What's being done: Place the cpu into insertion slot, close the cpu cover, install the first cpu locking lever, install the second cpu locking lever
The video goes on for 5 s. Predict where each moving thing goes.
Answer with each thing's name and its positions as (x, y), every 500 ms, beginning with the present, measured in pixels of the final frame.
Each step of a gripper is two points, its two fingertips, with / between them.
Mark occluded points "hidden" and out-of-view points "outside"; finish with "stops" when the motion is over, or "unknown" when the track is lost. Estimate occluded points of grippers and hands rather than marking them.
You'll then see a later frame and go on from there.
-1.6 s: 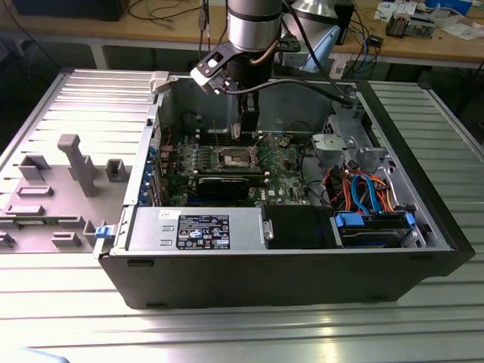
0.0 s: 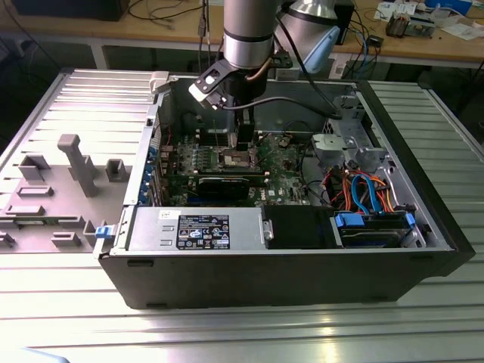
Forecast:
silver square CPU: (239, 141) (239, 142) (238, 144) (238, 146) (237, 146) (237, 147) (236, 150) (236, 152) stops
gripper: (242, 149)/(240, 134) (241, 152)/(239, 138) (240, 154)/(239, 140) (240, 155)/(238, 140) (240, 155)/(238, 140) (240, 155)/(238, 140) (238, 159)/(236, 144) (237, 164)/(236, 149) stops

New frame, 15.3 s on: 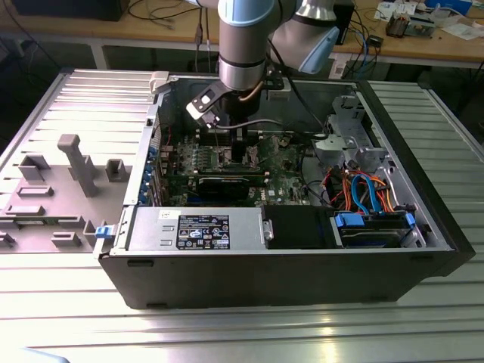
gripper: (237, 162)/(236, 146) (237, 158)/(236, 150) (237, 154)/(237, 154) (237, 154)/(237, 154) (237, 154)/(237, 154) (237, 153)/(237, 153) (237, 151)/(237, 150) (237, 148)/(237, 148) (237, 146)/(237, 146) (237, 144)/(237, 144) (238, 141)/(238, 141)

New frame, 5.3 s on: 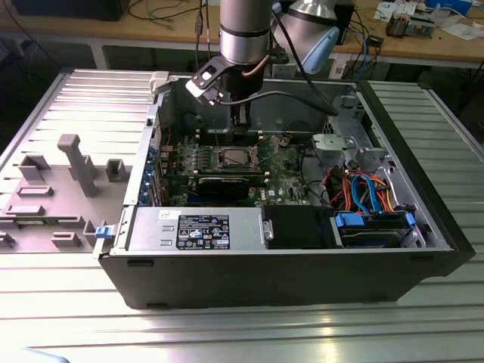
gripper: (238, 140)/(238, 140) (238, 138)/(238, 138) (238, 138)/(238, 138) (238, 135)/(238, 135) (239, 135)/(239, 135) (240, 135)/(240, 135) (241, 135)/(241, 135) (242, 135)/(242, 135) (243, 135)/(243, 135) stops

